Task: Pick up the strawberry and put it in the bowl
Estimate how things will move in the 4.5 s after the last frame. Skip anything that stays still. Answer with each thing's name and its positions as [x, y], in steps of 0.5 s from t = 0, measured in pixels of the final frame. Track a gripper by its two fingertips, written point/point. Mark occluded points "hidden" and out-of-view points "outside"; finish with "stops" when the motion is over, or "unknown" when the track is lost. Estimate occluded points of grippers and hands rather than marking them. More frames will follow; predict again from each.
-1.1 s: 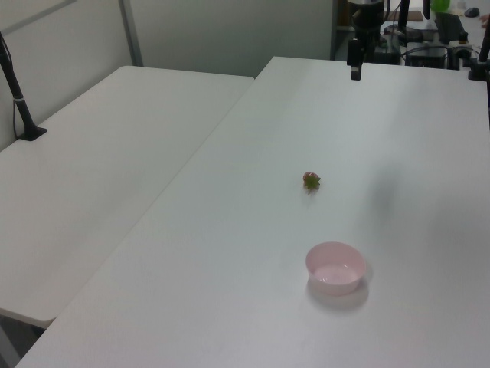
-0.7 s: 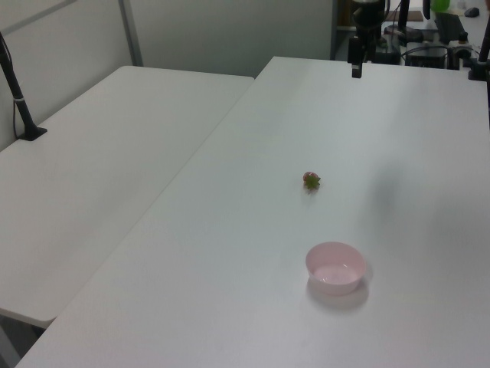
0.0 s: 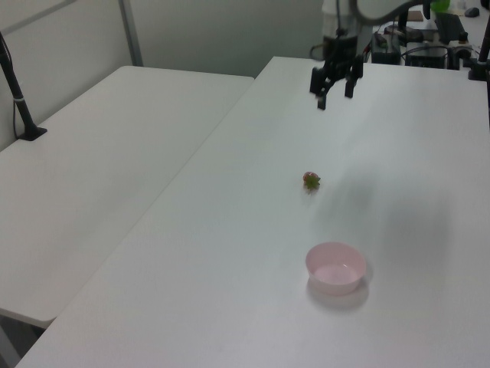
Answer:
red strawberry: [311, 181] [311, 181] [309, 181] [306, 172] [306, 162] [312, 198] [333, 243] [343, 263] stops
gripper: [348, 97]/[323, 108] [324, 163]/[295, 172] [316, 182]/[297, 188] [310, 177]/[297, 181] [307, 161]/[294, 166] [309, 198]/[298, 206] [330, 239]/[320, 251] [340, 233]/[322, 260] [344, 147]/[331, 169] [365, 71]/[354, 88]

